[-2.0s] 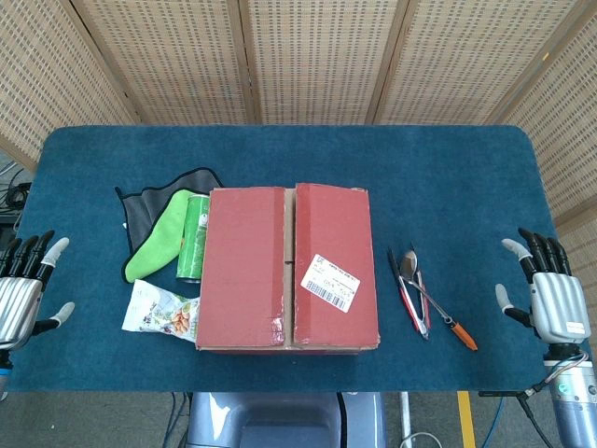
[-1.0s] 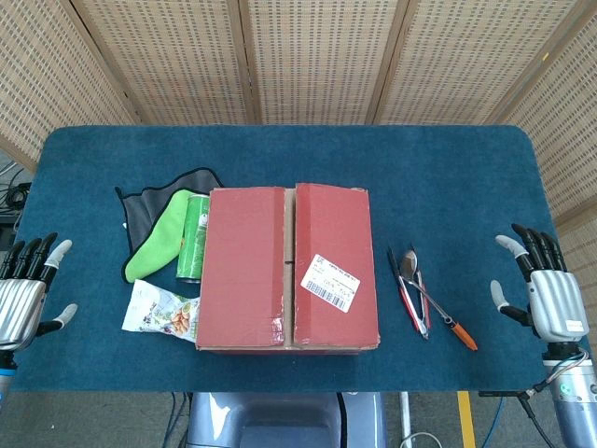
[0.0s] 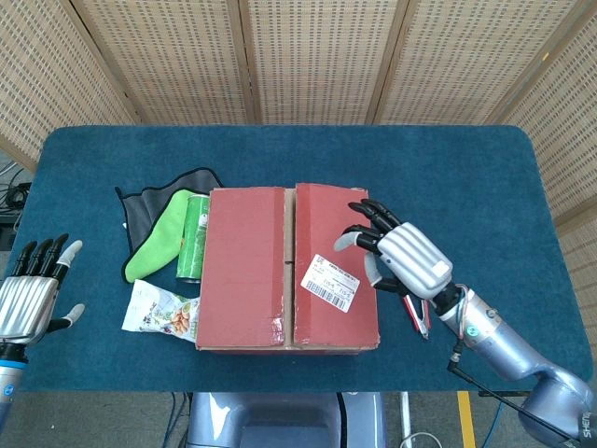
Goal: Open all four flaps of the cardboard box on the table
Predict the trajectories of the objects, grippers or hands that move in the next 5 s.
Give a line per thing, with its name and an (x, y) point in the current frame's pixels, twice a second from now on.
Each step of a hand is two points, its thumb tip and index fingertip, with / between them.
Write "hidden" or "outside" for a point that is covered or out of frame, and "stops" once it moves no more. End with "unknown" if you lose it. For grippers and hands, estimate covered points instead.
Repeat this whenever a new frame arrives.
red cardboard box: (288, 270) (288, 270) (288, 270) (289, 270) (289, 270) (289, 269) (289, 269) (289, 269) (310, 266) (299, 272) (306, 273)
left robot hand: (82, 306)/(80, 243) (87, 307)/(86, 244) (88, 309)/(87, 245) (90, 310)/(89, 247) (91, 310)/(90, 247) (91, 308)/(90, 245) (90, 306)/(89, 242) (88, 304)/(87, 241) (89, 304)/(88, 241) (88, 303)/(87, 240) (97, 297)/(99, 232)
right robot hand: (369, 256)/(336, 247) (319, 264)/(291, 260) (305, 264)/(280, 261) (310, 261)/(287, 259) (314, 260)/(293, 260) (321, 257)/(301, 257) (337, 251)/(315, 251) (373, 242)/(352, 239) (413, 231)/(391, 226) (450, 231)/(429, 226) (461, 238)/(441, 207)

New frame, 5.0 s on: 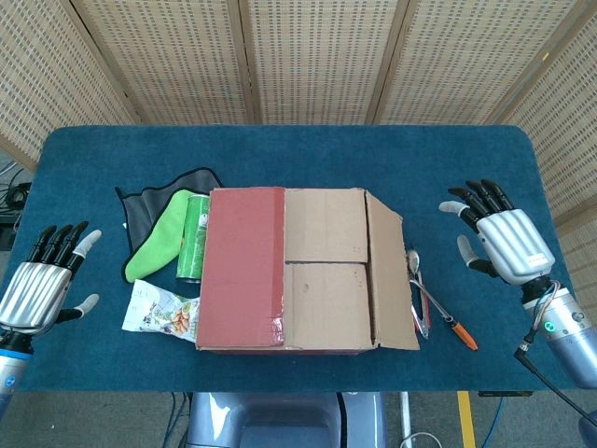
left robot hand: (97, 297)/(99, 232) (123, 298)/(139, 234) (163, 300)/(201, 240) (231, 301)/(260, 249) (264, 308)/(285, 263) (281, 310)/(299, 269) (281, 307)/(293, 272) (275, 306)/(281, 272) (258, 306)/(265, 267) (235, 305)/(241, 262) (213, 304)/(219, 259)
right robot hand: (461, 238)/(441, 207) (476, 249)/(461, 215) (483, 260)/(472, 225) (484, 264)/(474, 229) (488, 264)/(479, 228) (493, 265)/(484, 229) (496, 264)/(488, 228) (494, 264)/(486, 227) (491, 262)/(482, 225) (487, 261)/(478, 225) (484, 261)/(474, 225)

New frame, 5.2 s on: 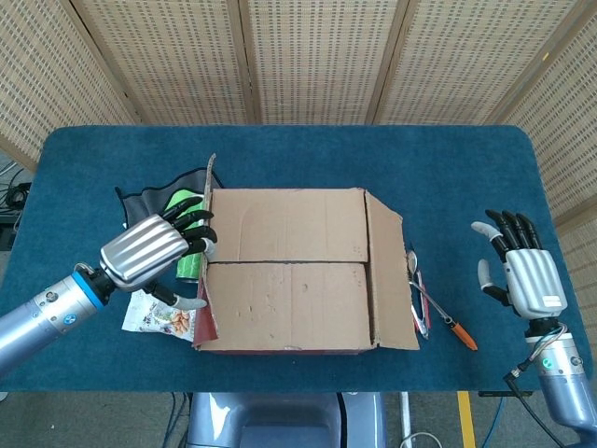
red cardboard box: (304, 271) (304, 271) (299, 270) (278, 268) (275, 271) (281, 273) stops
left robot hand: (205, 303)/(210, 259) (203, 303)/(208, 257) (196, 300)/(202, 255) (167, 294)/(170, 251) (148, 284)/(152, 239) (163, 271)/(176, 217) (190, 267)/(211, 202) (215, 266)/(236, 199) (228, 265)/(249, 201) (231, 260)/(249, 194) (229, 247)/(243, 174)

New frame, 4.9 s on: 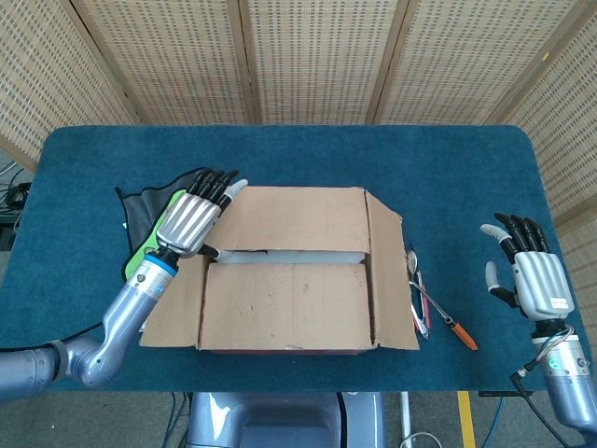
red cardboard box: (283, 272) (283, 272) (283, 264) (284, 251) (283, 252) (283, 263) stops
left robot hand: (231, 253)/(246, 182) (220, 222)/(229, 142) (225, 180)/(226, 102) (224, 162)/(225, 87) (218, 170)/(219, 102) (224, 198)/(223, 146) (232, 232)/(224, 199) (240, 261)/(230, 236) (238, 277)/(229, 251) (243, 291)/(233, 263) (247, 297)/(240, 265)

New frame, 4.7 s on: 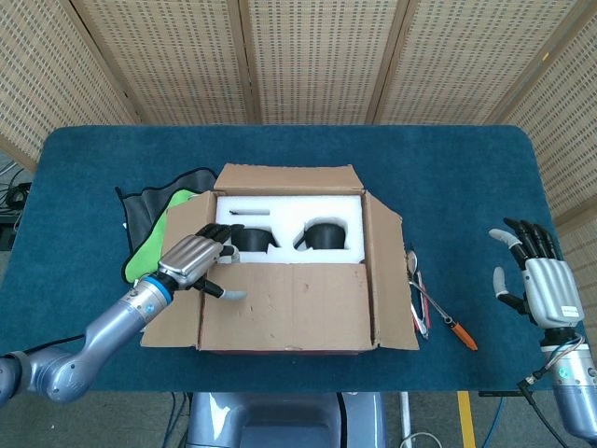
red cardboard box: (283, 264) (283, 264) (283, 265) (283, 265) (283, 267) (284, 273) (284, 292) stops
left robot hand: (245, 295)/(235, 265) (249, 298)/(244, 266) (249, 299)/(250, 275) (239, 318)/(253, 306) (217, 344)/(241, 339) (194, 366)/(224, 366) (198, 381)/(225, 380) (199, 356)/(217, 338) (176, 313)/(186, 274) (121, 283)/(117, 231) (110, 300)/(100, 249)

